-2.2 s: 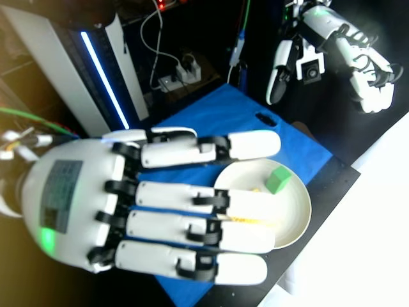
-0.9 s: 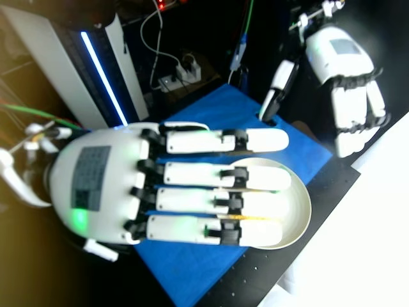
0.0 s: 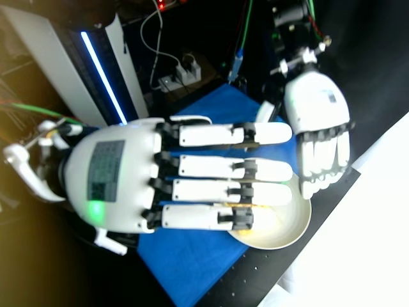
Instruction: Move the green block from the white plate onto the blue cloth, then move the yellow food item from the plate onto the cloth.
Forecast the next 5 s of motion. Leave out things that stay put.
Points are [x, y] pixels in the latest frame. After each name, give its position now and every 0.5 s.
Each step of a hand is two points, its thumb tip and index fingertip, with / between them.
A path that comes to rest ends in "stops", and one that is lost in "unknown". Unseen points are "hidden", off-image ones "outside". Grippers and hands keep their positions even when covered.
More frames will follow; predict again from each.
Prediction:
green block: hidden hidden hidden [275, 179] [275, 179] [275, 179] hidden hidden hidden [243, 134] hidden
left robot hand: [211, 125]/[291, 132] [214, 124]/[292, 133] [215, 123]/[292, 130] [215, 120]/[293, 125] [215, 118]/[294, 121] [216, 116]/[295, 119] [216, 115]/[295, 118] [217, 114]/[295, 116] [218, 110]/[295, 117] [215, 106]/[292, 122] [213, 103]/[292, 123]
right robot hand: [259, 138]/[306, 197] [261, 151]/[299, 197] [263, 161]/[292, 195] [265, 163]/[292, 195] [267, 165]/[289, 198] [268, 167]/[283, 199] [268, 165]/[279, 193] [267, 160]/[279, 184] [259, 138]/[274, 160] [240, 127]/[237, 142] [232, 126]/[229, 140]

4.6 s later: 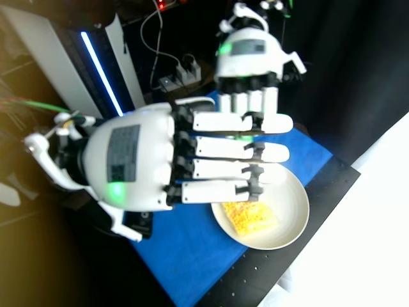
green block: [243, 134] hidden hidden hidden hidden [231, 134] stops
left robot hand: [214, 105]/[291, 123] [213, 103]/[292, 122] [212, 101]/[293, 121] [212, 99]/[293, 120] [212, 97]/[294, 119] [214, 100]/[298, 125] [221, 109]/[306, 140] [228, 119]/[314, 155] [234, 133]/[318, 170] [240, 155]/[317, 184] [230, 173]/[300, 199]
right robot hand: [235, 125]/[229, 138] [231, 126]/[229, 140] [227, 127]/[230, 143] [223, 128]/[230, 145] [219, 125]/[232, 146] [223, 123]/[246, 147] [242, 121]/[279, 147] [260, 119]/[311, 148] [275, 117]/[342, 146] [282, 116]/[369, 141] [277, 116]/[366, 143]

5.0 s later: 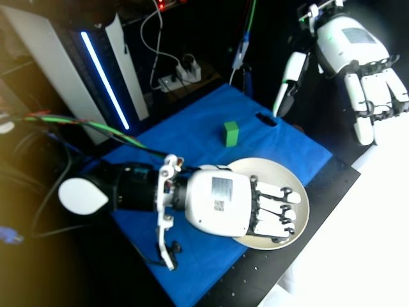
yellow food item: hidden hidden hidden hidden hidden [241, 175] [216, 155] [191, 134] [194, 133] stops
left robot hand: [230, 173]/[300, 199] [229, 184]/[295, 210] [231, 190]/[293, 212] [234, 193]/[286, 211] [238, 195]/[275, 209] [233, 170]/[267, 177] [207, 135]/[231, 134] [186, 115]/[210, 111] [189, 113]/[222, 111] [189, 118]/[238, 110] [171, 102]/[237, 79]
right robot hand: [277, 116]/[366, 143] [275, 114]/[368, 140] [271, 113]/[365, 139] [270, 113]/[362, 139] [270, 114]/[358, 140] [274, 120]/[359, 147] [275, 121]/[356, 151] [274, 121]/[354, 151] [274, 121]/[353, 151] [266, 112]/[348, 139] [250, 85]/[348, 102]

